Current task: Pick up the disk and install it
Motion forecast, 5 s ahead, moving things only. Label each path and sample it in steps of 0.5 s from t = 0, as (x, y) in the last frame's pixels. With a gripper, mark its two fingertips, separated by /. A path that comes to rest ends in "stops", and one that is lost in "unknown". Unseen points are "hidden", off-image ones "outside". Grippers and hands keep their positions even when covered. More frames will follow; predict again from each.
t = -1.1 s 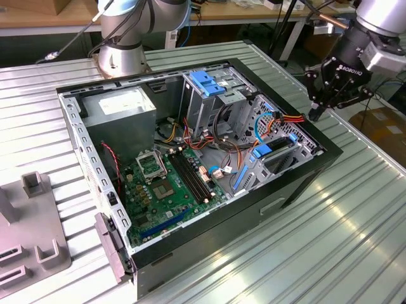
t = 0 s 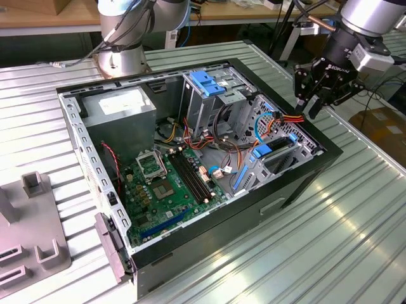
gripper: (299, 111)/(312, 113) (298, 112)/(311, 115) (298, 114)/(310, 116) (302, 115)/(305, 115) (303, 114)/(306, 115) (304, 112)/(307, 113) (303, 112)/(306, 113) (301, 113)/(304, 114) stops

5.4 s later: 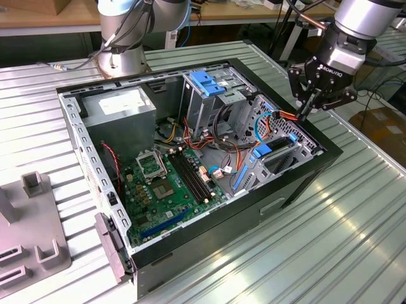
black SATA power connector with red and orange wires: (298, 119) (297, 120) (295, 120) (294, 121) (293, 121) (293, 121) (292, 121) (291, 122) (291, 122) (290, 122) (287, 124)
gripper: (299, 115)/(302, 116) (299, 115)/(302, 116) (296, 116)/(299, 117) (296, 116)/(299, 118) (294, 117)/(297, 118) (294, 117)/(296, 119) (294, 117)/(296, 119) (293, 117)/(296, 119) (293, 118)/(295, 120) stops

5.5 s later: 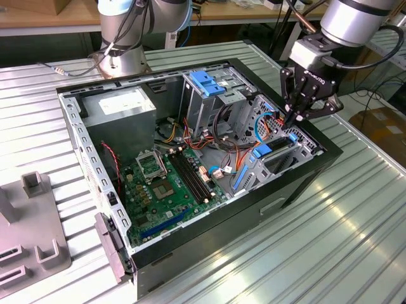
black SATA power connector with red and orange wires: (285, 126) (283, 128) (282, 130) (282, 131) (282, 133) (281, 134) stops
gripper: (289, 121)/(291, 123) (289, 123)/(291, 125) (287, 125)/(289, 127) (287, 128)/(289, 130) (287, 129)/(289, 131) (286, 130)/(288, 132) stops

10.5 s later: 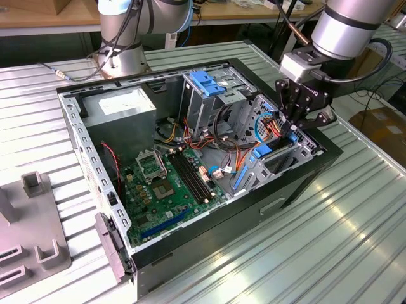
gripper: (286, 132)/(287, 132) (288, 130)/(288, 130) (291, 123)/(292, 123) (295, 114)/(295, 114) (290, 112)/(290, 112) (284, 111)/(284, 111) (280, 109)/(280, 109) (278, 108)/(278, 108) (274, 107)/(279, 111) (272, 107)/(280, 113) (274, 111)/(281, 117)

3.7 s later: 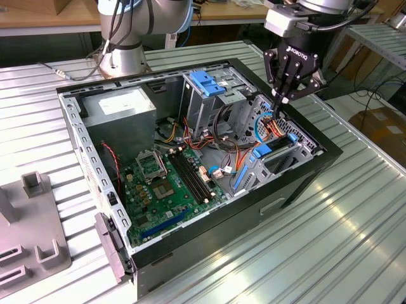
blue SATA data cable connector: (275, 115) (275, 116) (275, 116) (275, 117) (275, 118) (277, 122) (274, 124) (273, 126) (273, 129) (273, 132) (274, 135)
gripper: (278, 108)/(278, 109) (273, 106)/(280, 112) (272, 108)/(280, 114) (275, 113)/(282, 118) (277, 118)/(279, 119) (280, 122)/(282, 124) (278, 124)/(280, 126) (275, 126)/(277, 128) (275, 129)/(278, 131) (276, 132)/(278, 133) (276, 133)/(279, 135)

